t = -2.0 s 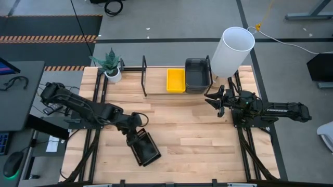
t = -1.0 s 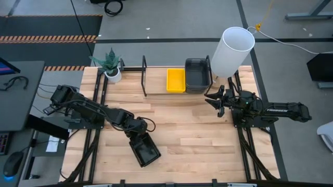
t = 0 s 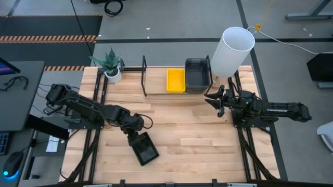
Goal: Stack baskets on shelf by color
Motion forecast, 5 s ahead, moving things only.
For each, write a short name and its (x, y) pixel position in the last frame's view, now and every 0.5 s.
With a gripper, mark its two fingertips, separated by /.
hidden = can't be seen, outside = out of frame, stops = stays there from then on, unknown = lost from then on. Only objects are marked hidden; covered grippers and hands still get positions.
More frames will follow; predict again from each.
black plastic basket: (145, 149) (145, 149) (144, 141) (145, 129) (146, 125) (146, 125) (146, 125) (147, 123) (150, 116) (155, 108) (155, 108)
black plastic basket: (145, 150) (145, 150) (144, 141) (145, 130) (146, 126) (146, 126) (146, 126) (147, 123) (150, 117) (155, 109) (155, 109)
robot's left gripper: (135, 134)/(137, 138) (141, 141)/(142, 145) (146, 133)/(147, 135) (150, 113)/(150, 113) (151, 133)/(151, 136) (148, 135)/(150, 142) (145, 134)/(146, 140) (145, 135)/(145, 135) (146, 128)/(146, 129) (152, 120)/(152, 121) (153, 119)/(153, 120)

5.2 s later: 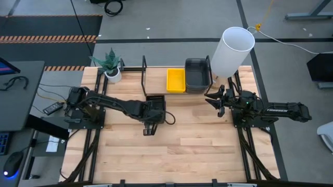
black plastic basket: (156, 109) (155, 114) (155, 115) (155, 114) (154, 110) (154, 100) (155, 87) (155, 80) stops
black plastic basket: (156, 109) (155, 115) (155, 115) (155, 115) (154, 110) (154, 101) (155, 88) (155, 81) stops
robot's left gripper: (153, 120)/(153, 121) (152, 124)/(153, 128) (159, 122)/(159, 129) (156, 126)/(156, 128) (153, 124)/(153, 124) (155, 113)/(155, 113) (157, 99)/(157, 99) (156, 92)/(156, 93) (156, 89)/(157, 95) (153, 91)/(154, 95) (145, 99)/(146, 101)

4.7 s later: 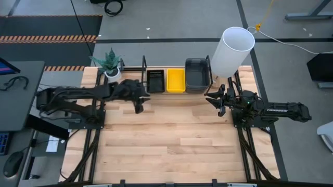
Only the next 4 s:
robot's left gripper: (150, 95)/(151, 98) (141, 102)/(141, 103) (134, 104)/(134, 105) (131, 103)/(131, 103) (131, 108)/(131, 108) stops

